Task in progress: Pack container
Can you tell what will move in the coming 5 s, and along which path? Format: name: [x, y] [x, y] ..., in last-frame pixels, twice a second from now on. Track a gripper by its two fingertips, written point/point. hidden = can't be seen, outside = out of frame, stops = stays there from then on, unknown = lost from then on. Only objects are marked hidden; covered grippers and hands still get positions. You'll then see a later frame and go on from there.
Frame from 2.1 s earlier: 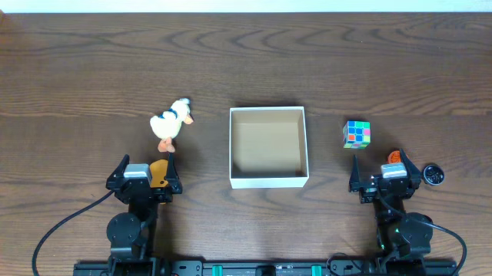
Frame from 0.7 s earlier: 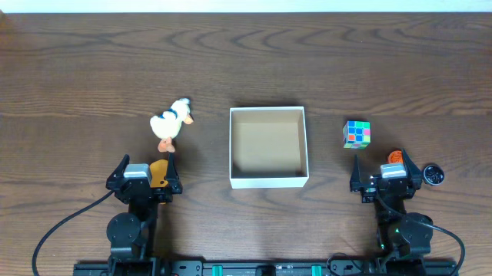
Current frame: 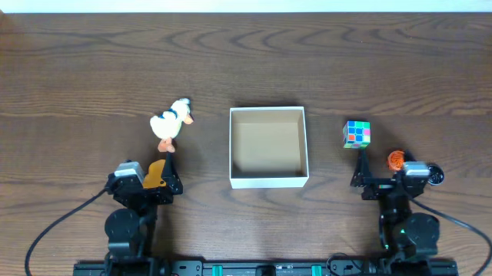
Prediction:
multicolored puzzle cube: [357, 134] [357, 134] [357, 134] [357, 134] [357, 134] [357, 134] [358, 137] [338, 136] [314, 134] [293, 131] [292, 127]
robot's left gripper: [131, 162]/[168, 156] [123, 144]/[164, 134] [128, 140]/[168, 130] stops
robot's right gripper: [362, 149]/[404, 150] [362, 120]/[406, 121] [346, 118]/[384, 122] [341, 120]/[376, 126] [339, 126]/[373, 131] [346, 132]/[366, 133] [347, 135]/[367, 136] [324, 99]/[347, 98] [285, 118]/[306, 117] [281, 127]/[301, 126] [278, 121]/[298, 120]

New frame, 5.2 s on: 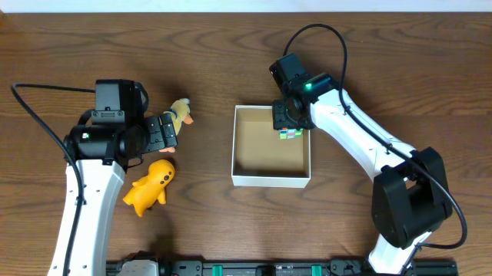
robot's right gripper: [279, 120]/[299, 120] [280, 121]/[300, 120] [276, 121]/[303, 120] [273, 125]/[277, 124] [322, 95]/[337, 96] [401, 122]/[432, 146] [385, 144]/[414, 167] [382, 151]/[408, 170] [387, 156]/[402, 167] [375, 142]/[392, 151] [288, 107]/[306, 101]

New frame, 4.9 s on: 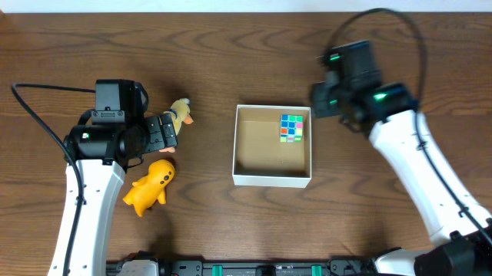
orange round disc: hidden hidden hidden hidden [266, 129] [271, 131] hidden hidden [275, 123] stops
robot's right gripper: [305, 99]/[324, 96] [259, 128]/[274, 119] [258, 132]/[272, 123] [253, 135]/[279, 119] [257, 120]/[257, 120] [248, 136]/[248, 136] [264, 127]/[264, 127] [264, 128]/[266, 127] [377, 81]/[419, 98] [434, 141]/[464, 173] [428, 157]/[454, 187]

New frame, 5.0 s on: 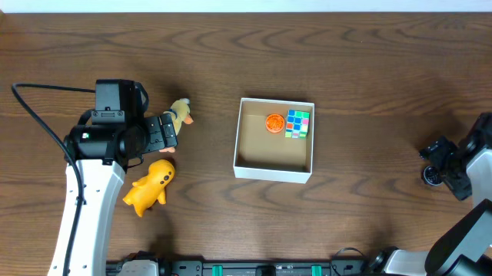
robot's right gripper: [428, 157]/[454, 187] [424, 157]/[450, 187] [423, 168]/[438, 185] [421, 167]/[433, 180] [353, 107]/[370, 111] [274, 134]/[288, 124] [276, 146]/[290, 137] [278, 149]/[295, 136] [277, 148]/[293, 136] [267, 157]/[271, 152] [270, 164]/[275, 159]

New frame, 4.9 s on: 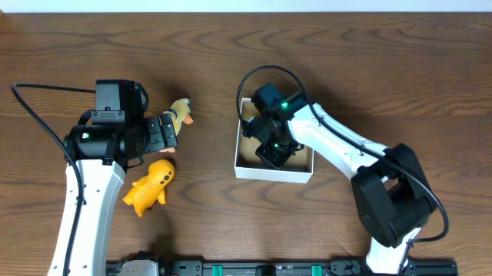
white plush duck: [171, 124] [171, 124] [171, 124] [171, 124] [171, 124] [171, 124] [171, 124] [174, 119] [181, 100] [247, 105] [270, 116]
robot's left gripper: [128, 141]/[168, 131] [128, 141]/[168, 131] [128, 141]/[168, 131] [128, 140]/[168, 131] [136, 131]/[174, 131] [147, 116]/[180, 127] [155, 126]/[178, 135] [166, 127]/[167, 128] [175, 101]/[177, 102] [237, 105]/[239, 108] [260, 115]/[262, 118]
robot's right gripper: [268, 165]/[272, 160] [289, 148]/[295, 145] [280, 147]/[285, 144] [335, 80]/[348, 80] [345, 123]/[356, 125] [322, 127]/[333, 128] [318, 128]/[328, 128] [317, 128]/[328, 128] [317, 128]/[328, 128] [329, 124]/[340, 126] [333, 124]/[344, 126]

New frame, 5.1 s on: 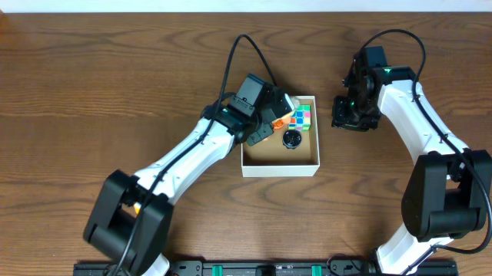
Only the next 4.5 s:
black round disc: [292, 139] [283, 138] stops
white plush duck: [274, 119] [262, 123] [258, 123] [257, 123] [257, 123] [257, 123] [257, 123] [257, 123] [257, 123] hidden
yellow animal toy: [150, 187] [150, 187] [150, 187] [150, 187] [150, 187] [153, 188] [157, 185] [185, 153] [238, 131] [261, 144]
white open cardboard box: [280, 136] [268, 135] stops
robot's left gripper: [260, 118]/[262, 120] [249, 110]/[261, 130] [236, 89]/[259, 119] [133, 134]/[176, 138] [132, 175]/[170, 178] [140, 185]/[171, 189] [155, 187]/[160, 188] [178, 135]/[181, 136] [258, 118]/[259, 121] [261, 139]/[263, 141]

